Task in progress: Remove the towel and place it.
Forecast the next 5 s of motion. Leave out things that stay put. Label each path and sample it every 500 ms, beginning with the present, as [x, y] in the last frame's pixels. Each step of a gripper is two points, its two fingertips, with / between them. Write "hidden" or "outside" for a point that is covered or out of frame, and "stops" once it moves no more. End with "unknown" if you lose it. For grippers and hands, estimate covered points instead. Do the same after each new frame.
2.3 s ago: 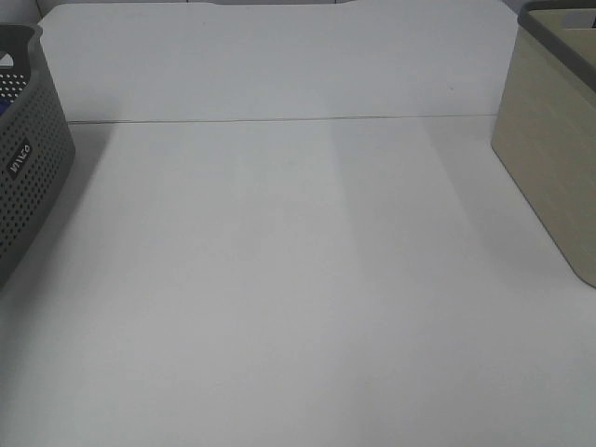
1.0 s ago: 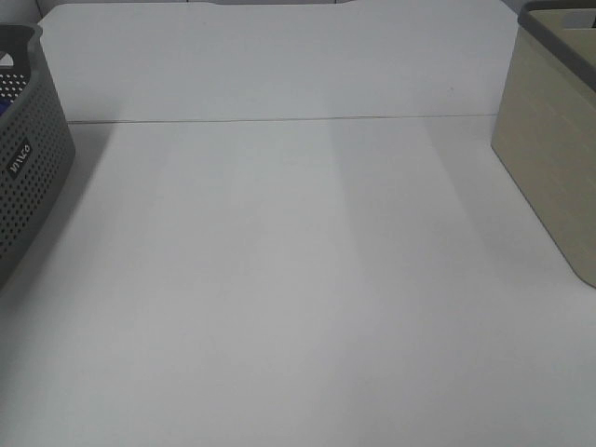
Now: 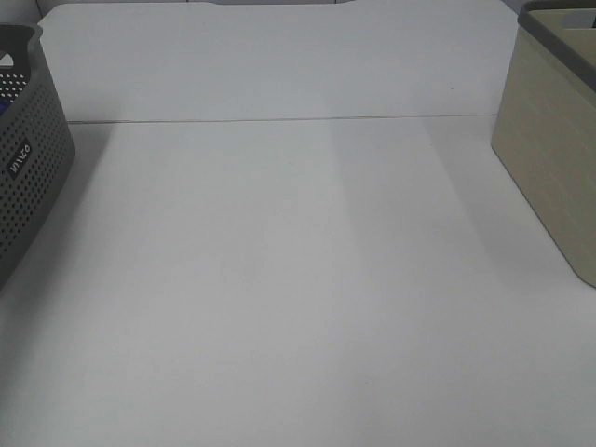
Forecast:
blue towel: [4, 106] [4, 106] [4, 105] [8, 93] [49, 93] [90, 93] [114, 95] [141, 97] [159, 88] [167, 90] [167, 91]
right gripper: outside outside outside outside outside outside [536, 79]/[522, 86] [396, 47]/[380, 60] [353, 55]/[342, 60] [271, 87]/[258, 92] [246, 118]/[232, 123]

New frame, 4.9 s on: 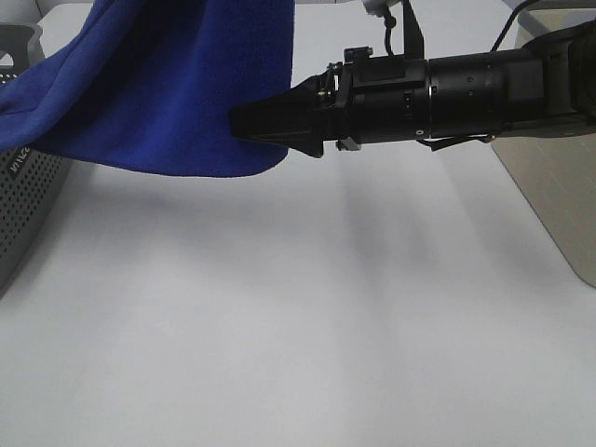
blue towel: [166, 91] [177, 90] [212, 89] [254, 95] [295, 101] [326, 107] [306, 93] [270, 46] [272, 58] [292, 72] [303, 102]
right gripper: [245, 118]/[230, 123] [256, 118]/[250, 123] [321, 102]/[318, 106] outside outside outside outside outside outside outside outside

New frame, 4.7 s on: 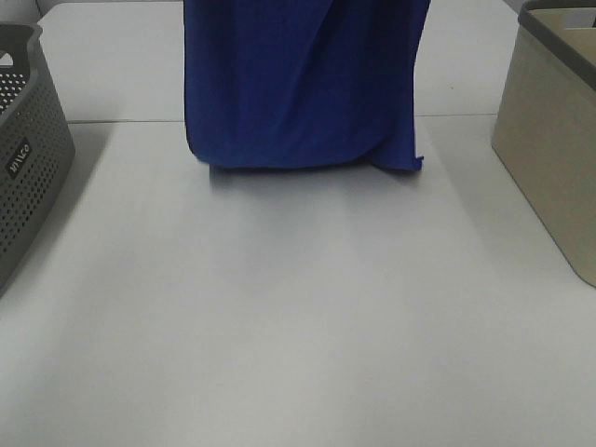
blue towel: [302, 82] [304, 115] [303, 76] [298, 41] [305, 69] [312, 106] [311, 138] [310, 173] [312, 217] [317, 267] [321, 311]
left gripper: outside outside outside outside outside [229, 56]/[235, 54] [193, 136]/[201, 134] [155, 228]/[165, 225] [126, 330]/[138, 326] outside outside
right gripper: outside outside outside outside outside [396, 70]/[401, 72] [424, 143]/[431, 144] [455, 212]/[463, 214] [486, 257]/[495, 260] [510, 346]/[520, 350] [531, 427]/[542, 431]

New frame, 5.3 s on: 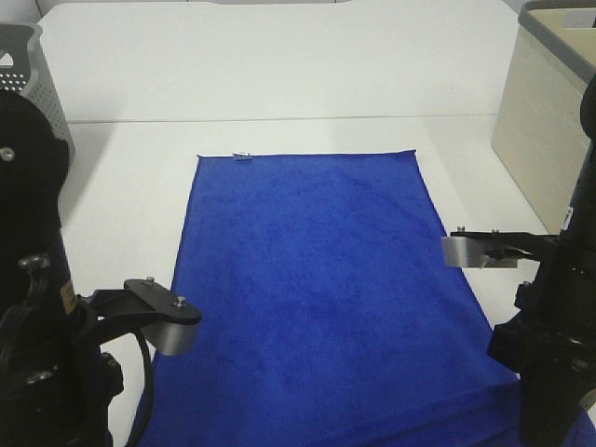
left gripper: outside outside outside outside outside outside outside outside [111, 128]/[158, 119] [143, 138]/[187, 128] [158, 160]/[199, 149]
right gripper: [531, 444]/[544, 445] outside outside outside outside [470, 369]/[521, 363] [456, 312]/[504, 311] [435, 228]/[479, 232] [414, 143]/[455, 153] [396, 119]/[433, 130] [404, 149]/[439, 157]

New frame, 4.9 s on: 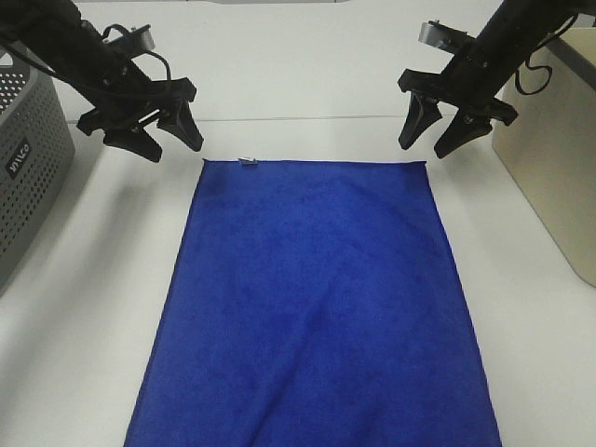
blue towel: [315, 318] [315, 318] [315, 318] [315, 318] [315, 318] [315, 318] [315, 318] [315, 318] [314, 314] [314, 306] [318, 290]
left gripper: [156, 159]/[198, 149] [166, 166]/[206, 154] [177, 177]/[216, 165] [184, 179]/[221, 166] [189, 178]/[223, 165] [193, 178]/[221, 168] [206, 177]/[223, 171] [217, 175]/[227, 172] [221, 165]/[226, 163] [217, 147]/[223, 145] [210, 112]/[214, 109]
right gripper: [404, 147]/[440, 156] [403, 161]/[437, 167] [403, 170]/[437, 174] [406, 171]/[438, 175] [404, 170]/[433, 173] [398, 170]/[420, 174] [406, 173]/[413, 175] [407, 174]/[413, 176] [406, 161]/[411, 163] [403, 135]/[408, 137] [402, 106]/[406, 108]

